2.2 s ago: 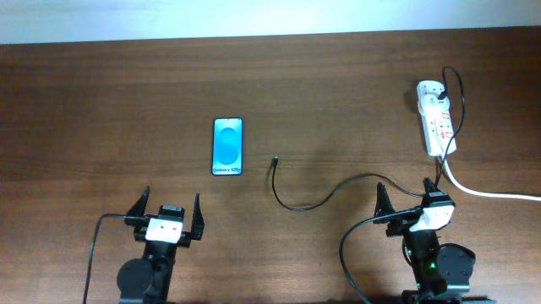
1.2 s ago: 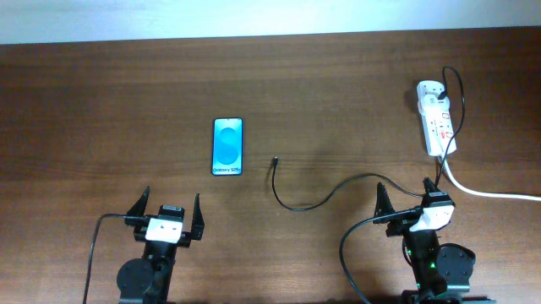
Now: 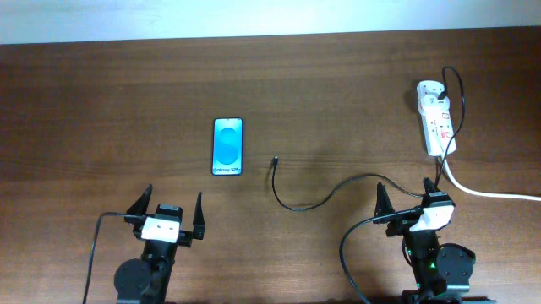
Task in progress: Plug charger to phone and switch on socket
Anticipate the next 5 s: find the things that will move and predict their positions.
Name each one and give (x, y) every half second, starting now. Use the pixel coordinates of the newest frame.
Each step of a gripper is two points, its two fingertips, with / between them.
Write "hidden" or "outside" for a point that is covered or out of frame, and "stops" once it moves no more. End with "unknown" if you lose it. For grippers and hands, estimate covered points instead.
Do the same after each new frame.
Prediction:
blue-screen Galaxy smartphone: (227, 147) (227, 147) (227, 147) (227, 147) (227, 147) (229, 147) (230, 133) (239, 123) (249, 118) (254, 111) (247, 115)
robot's left gripper: (151, 188)/(198, 195) (163, 142)/(209, 156) (200, 111)/(233, 114) (204, 134)/(241, 133) (211, 146)/(243, 145) (216, 148)/(244, 147) (217, 138)/(245, 138) (215, 118)/(245, 115) (248, 130)/(269, 106) (262, 120)/(273, 86) (242, 133)/(260, 104)
robot's right gripper: (381, 183)/(424, 179) (380, 183)/(424, 179) (380, 183)/(424, 179) (380, 183)/(424, 179) (380, 183)/(424, 179) (380, 183)/(424, 179) (380, 183)/(424, 179) (380, 183)/(424, 179) (380, 183)/(422, 179) (382, 181)/(417, 182) (349, 122)/(373, 135)

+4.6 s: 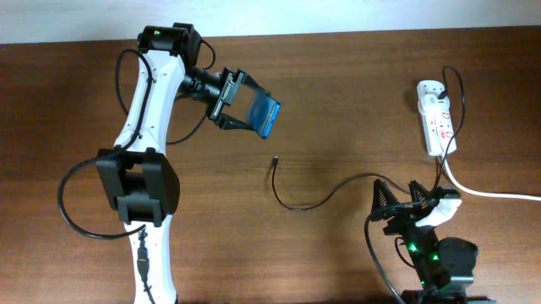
blue-screen Galaxy smartphone: (255, 110) (245, 117) (258, 129) (260, 130) (312, 109) (364, 89) (336, 80) (313, 73) (307, 74) (275, 78) (242, 82)
robot's left gripper: (256, 125)/(269, 93) (241, 134)/(259, 105) (248, 141)/(267, 116) (252, 143)/(272, 118) (262, 129)/(262, 129) (282, 100)/(301, 89) (284, 70)/(295, 56) (307, 62)/(320, 44) (311, 59)/(318, 48) (312, 54)/(313, 53) (244, 71)/(244, 70)
robot's right gripper: (378, 181)/(411, 182) (342, 122)/(362, 134) (266, 137)/(283, 141) (266, 134)/(275, 137) (271, 135)/(271, 135) (381, 95)/(381, 95) (335, 81)/(335, 82) (323, 79)/(323, 80) (320, 73)/(320, 74) (324, 64)/(313, 87) (297, 128)/(322, 139)

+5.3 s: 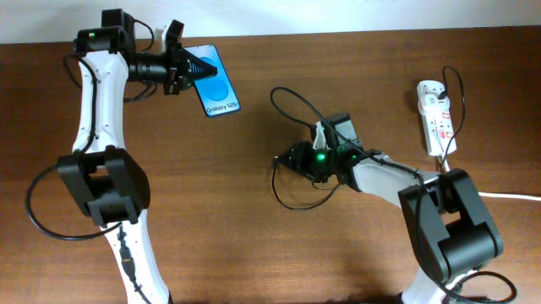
blue-screen Galaxy smartphone: (212, 80) (215, 84) (229, 78) (243, 77) (246, 79) (246, 79) (247, 79) (248, 79) (251, 80) stops
black charger cable: (380, 176) (380, 176) (373, 169) (367, 165) stops
robot's left gripper: (216, 72)/(216, 71) (218, 75)/(218, 74) (233, 67)/(233, 67) (249, 66)/(249, 65) (253, 68)/(253, 67) (253, 68)/(253, 67) (253, 68)/(253, 67) (253, 68)/(253, 67) (259, 70)/(259, 69) stops
robot's right gripper: (279, 160)/(291, 168) (270, 167)/(271, 167) (264, 148)/(264, 148) (252, 138)/(252, 138) (255, 135)/(255, 135) stops

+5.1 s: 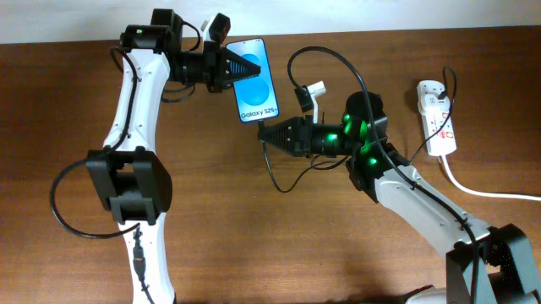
blue-screen Galaxy smartphone: (253, 80) (256, 105) (259, 127) (257, 129) stops
robot's left gripper: (260, 71)/(260, 70) (270, 83)/(270, 82) (265, 121)/(266, 121) (256, 127)/(263, 125) (232, 126)/(255, 121) (184, 42)/(228, 41) (183, 46)/(229, 46) stops
robot's right gripper: (260, 134)/(260, 134) (305, 100)/(312, 110) (309, 152)/(336, 163) (310, 148)/(342, 154) (310, 149)/(344, 154) (369, 142)/(408, 152) (481, 121)/(521, 150) (497, 131)/(526, 166) (476, 119)/(501, 148) (454, 112)/(481, 138) (449, 114)/(475, 139)

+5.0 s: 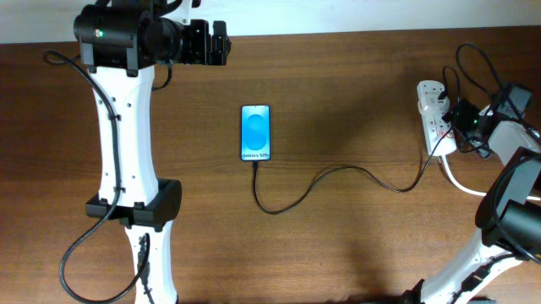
robot's left gripper: (183, 48)/(229, 47) (183, 48)/(229, 47) (183, 48)/(229, 47) (183, 48)/(229, 47) (183, 48)/(229, 47) (183, 48)/(229, 47) (183, 48)/(229, 47) (183, 48)/(229, 47) (183, 48)/(229, 47) (183, 48)/(229, 47) (197, 70)/(242, 70)
robot's right gripper: (449, 114)/(475, 139) (445, 113)/(470, 138) (445, 114)/(470, 140) (446, 115)/(472, 140) (446, 115)/(472, 140) (464, 119)/(493, 145) (390, 153)/(437, 154) (399, 154)/(451, 151) (384, 177)/(432, 171) (377, 185)/(421, 179) (377, 185)/(421, 179)

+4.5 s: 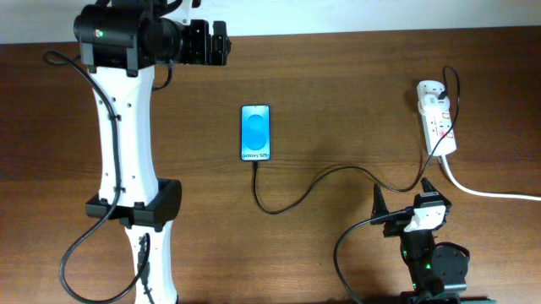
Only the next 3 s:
robot's left gripper: (183, 48)/(229, 47) (197, 70)/(242, 70) (165, 172)/(209, 172) (138, 176)/(185, 174) (143, 192)/(190, 193) stops

